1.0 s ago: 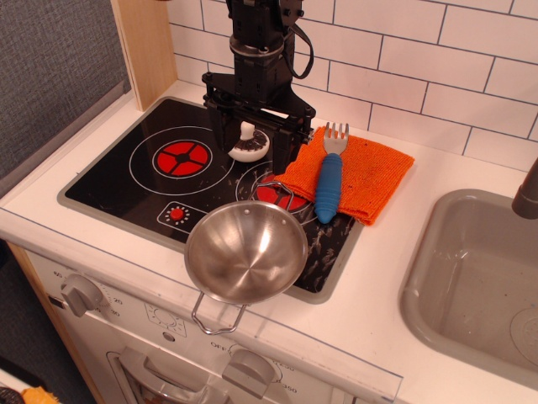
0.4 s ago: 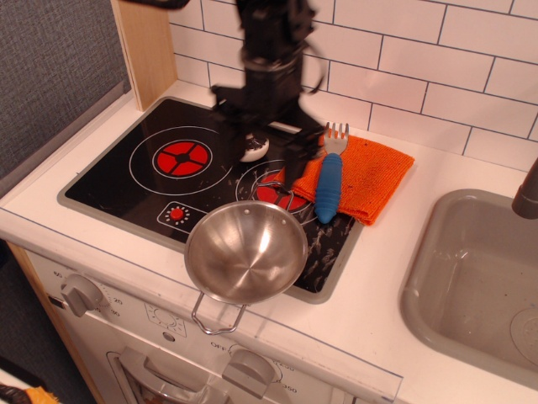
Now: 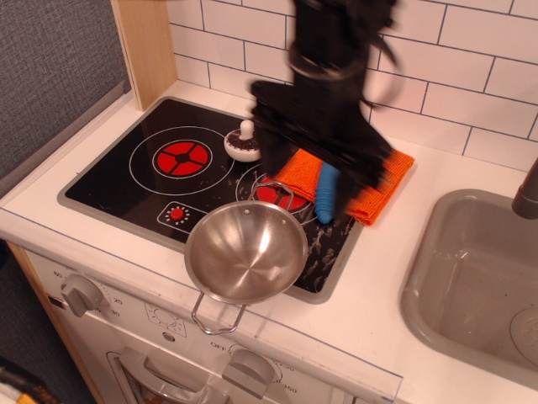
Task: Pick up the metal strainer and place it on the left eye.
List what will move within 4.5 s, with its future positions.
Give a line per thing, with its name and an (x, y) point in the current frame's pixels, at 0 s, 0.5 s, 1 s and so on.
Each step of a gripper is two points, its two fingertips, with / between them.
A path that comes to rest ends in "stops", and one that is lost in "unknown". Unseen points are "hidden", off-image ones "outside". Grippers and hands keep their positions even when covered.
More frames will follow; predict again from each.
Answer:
metal two-handled bowl: (246, 253) (246, 253) (246, 253) (239, 234) (224, 205) (179, 124) (164, 119) (154, 121) (159, 121) (159, 121)
black robot gripper: (271, 178)/(338, 215) (270, 243)/(332, 286) (248, 277)/(303, 318) (255, 265)/(286, 288) (261, 229)/(271, 237) (216, 136)/(228, 143) (194, 129)/(204, 136) (185, 134)/(199, 141) (178, 137)/(217, 150) (177, 130)/(229, 151)

